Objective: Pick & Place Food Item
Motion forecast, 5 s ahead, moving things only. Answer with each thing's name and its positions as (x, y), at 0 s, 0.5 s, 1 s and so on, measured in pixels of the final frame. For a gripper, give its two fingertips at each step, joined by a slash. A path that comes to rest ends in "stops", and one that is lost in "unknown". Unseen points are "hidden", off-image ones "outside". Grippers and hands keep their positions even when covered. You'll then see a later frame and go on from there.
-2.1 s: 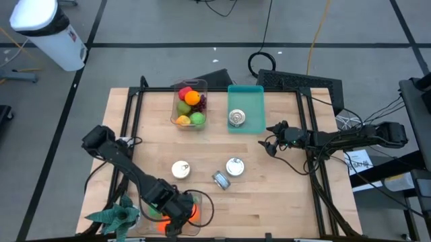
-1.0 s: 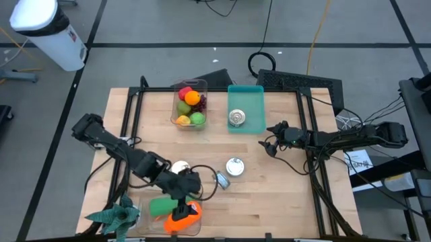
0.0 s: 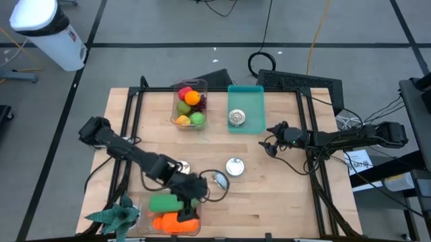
blue-labelled tin can: (221, 180) (221, 180) (221, 180) (221, 180) (221, 180) (221, 180) (221, 179) (221, 177) (223, 170) (234, 128) (237, 113)
robot's left gripper: (200, 202)/(199, 220) (202, 181)/(198, 201) (193, 152)/(189, 171) (185, 128)/(187, 146) stops
robot's right gripper: (259, 142)/(265, 130) (258, 161)/(255, 147) (247, 180)/(244, 162) (220, 187)/(224, 169) (219, 188)/(224, 171) (220, 186)/(226, 171) (222, 185)/(225, 175) (222, 183)/(224, 176) (225, 176)/(226, 169) (232, 137)/(235, 131) (239, 108)/(243, 105)

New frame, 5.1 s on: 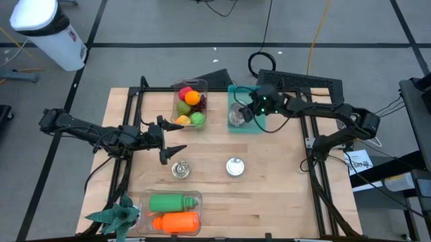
robot's right gripper: (239, 109)/(243, 107) (239, 115)/(242, 112) (236, 117)/(240, 114) (235, 119)/(240, 112) (234, 123)/(238, 118) (234, 123)/(237, 117) (239, 108)/(244, 101) (232, 110)/(237, 101) (241, 113)/(247, 105) (244, 115)/(246, 105) (245, 116)/(246, 103)

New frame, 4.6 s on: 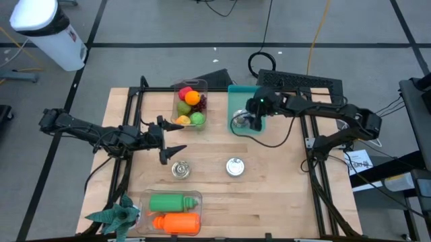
gold-lidded tin can: (181, 169) (181, 169) (181, 169) (181, 169) (181, 169) (181, 169) (181, 169) (181, 169) (181, 169) (181, 169) (190, 159)
robot's left gripper: (185, 127)/(187, 145) (185, 127)/(187, 145) (185, 127)/(187, 145) (185, 127)/(187, 145) (185, 127)/(187, 145) (185, 127)/(187, 145) (185, 127)/(187, 145) (185, 127)/(187, 145) (185, 128)/(187, 144) (170, 165)/(178, 176) (174, 167)/(183, 178)
robot's right gripper: (244, 117)/(247, 106) (244, 116)/(245, 104) (243, 111)/(245, 99) (242, 116)/(243, 111) (244, 116)/(244, 110) (242, 124)/(244, 113) (243, 122)/(246, 110) (247, 153)/(246, 141) (248, 167)/(244, 154) stops

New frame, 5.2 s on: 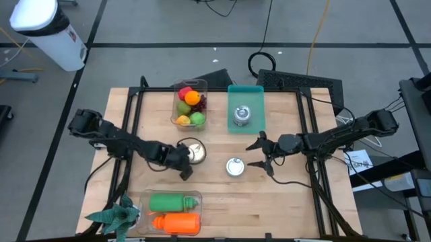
gold-lidded tin can: (195, 153) (206, 144) (208, 142) (215, 145) (219, 149) (218, 152) (219, 154) (219, 155) (220, 156) (222, 154) (225, 152)
robot's left gripper: (183, 159)/(192, 169) (208, 158)/(213, 170) (211, 150)/(217, 163) (210, 145)/(215, 159) (220, 154)/(223, 168) (204, 150)/(211, 163) (212, 149)/(218, 162) (216, 151)/(222, 164) (218, 150)/(223, 164) (220, 149)/(224, 163) (222, 148)/(226, 161)
robot's right gripper: (247, 164)/(245, 151) (248, 164)/(247, 151) (248, 162)/(248, 150) (245, 161)/(246, 149) (241, 159)/(243, 147) (230, 159)/(231, 147) (224, 161)/(225, 149) (222, 163)/(221, 151) (221, 166)/(219, 154) (221, 166)/(219, 154) (223, 163)/(221, 151)

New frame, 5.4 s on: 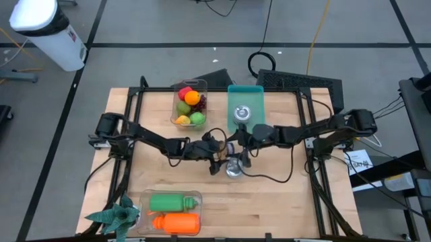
gold-lidded tin can: (227, 149) (229, 138) (232, 120) (240, 106) (246, 109) (245, 115) stops
robot's left gripper: (226, 144)/(230, 158) (226, 134)/(230, 150) (229, 116)/(233, 131) (235, 100)/(240, 113) (239, 104)/(243, 112) (239, 105)/(242, 112) (236, 101)/(240, 109) (236, 102)/(239, 109) (235, 119)/(236, 126) (220, 156)/(220, 162) (218, 171)/(219, 179)
robot's right gripper: (226, 157)/(225, 144) (226, 152)/(225, 138) (228, 131)/(232, 118) (237, 112)/(243, 101) (244, 112)/(251, 104) (243, 115)/(249, 107) (241, 117)/(247, 108) (241, 118)/(246, 108) (244, 126)/(248, 114) (247, 159)/(247, 145) (248, 176)/(247, 163)

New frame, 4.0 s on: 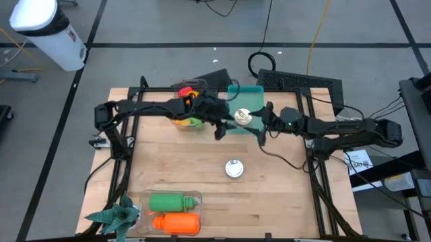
silver pull-tab tin can: (234, 169) (234, 169) (234, 169) (234, 169) (233, 167) (230, 165) (228, 161) (233, 160) (240, 156) (244, 137) (248, 117)
robot's left gripper: (235, 119)/(236, 126) (220, 156)/(220, 162) (218, 171)/(219, 179) (223, 165)/(225, 177) (226, 162)/(228, 173) (227, 161)/(229, 172) (231, 156)/(233, 167) (234, 149)/(237, 160) (236, 149)/(238, 160) (238, 145)/(240, 157) (224, 133)/(225, 147)
robot's right gripper: (244, 126)/(248, 114) (247, 159)/(247, 145) (248, 176)/(247, 163) (246, 176)/(246, 163) (238, 174)/(238, 162) (236, 171)/(236, 158) (232, 168)/(232, 155) (238, 171)/(239, 160) (237, 167)/(239, 156) (239, 167)/(239, 161) (244, 139)/(245, 133)

